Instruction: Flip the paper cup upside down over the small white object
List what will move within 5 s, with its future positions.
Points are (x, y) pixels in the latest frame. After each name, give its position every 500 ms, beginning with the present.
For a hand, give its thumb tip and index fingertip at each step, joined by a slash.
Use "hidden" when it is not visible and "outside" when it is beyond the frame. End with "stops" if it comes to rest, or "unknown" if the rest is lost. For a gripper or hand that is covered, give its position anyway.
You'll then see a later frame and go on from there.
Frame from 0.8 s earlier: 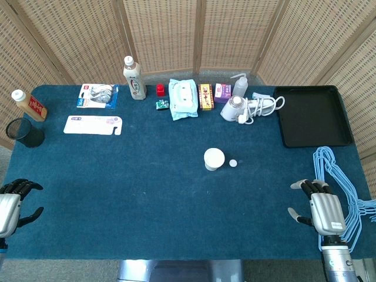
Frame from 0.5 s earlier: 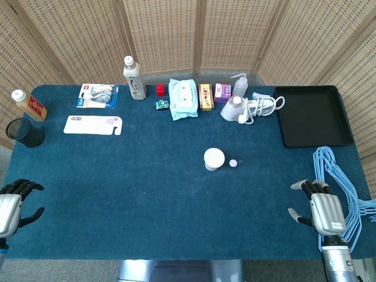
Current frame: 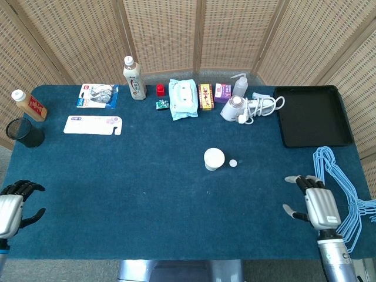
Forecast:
white paper cup: (214, 159) (214, 159) (214, 159) (214, 159) (214, 159) (214, 160) (212, 161) (210, 167) (211, 174) (222, 170) (221, 169)
right robot hand: (284, 205)/(286, 179) (253, 194)/(251, 166) (227, 184)/(221, 155) (219, 178)/(212, 150) (215, 174)/(207, 147) (214, 170)/(209, 147) (212, 170)/(209, 150) (211, 174)/(209, 156) (215, 179)/(213, 159) (227, 176)/(223, 147) (222, 181)/(213, 156)

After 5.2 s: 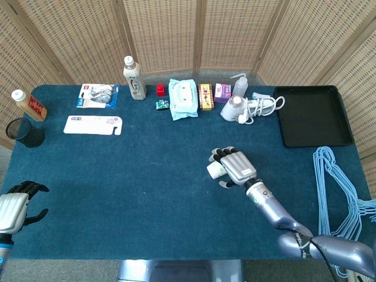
white paper cup: (220, 169) (220, 169) (220, 168) (219, 168) (217, 166) (221, 160) (229, 157) (233, 158) (236, 159) (239, 163) (239, 163)
right robot hand: (220, 183)/(210, 160) (216, 179)/(204, 159) (220, 179)/(207, 161) (217, 178)/(207, 161) (214, 174)/(209, 157) (219, 168)/(216, 150) (227, 164)/(225, 145) (232, 165)/(229, 146) (236, 167)/(231, 145) (242, 167)/(235, 142) (251, 160)/(251, 141)

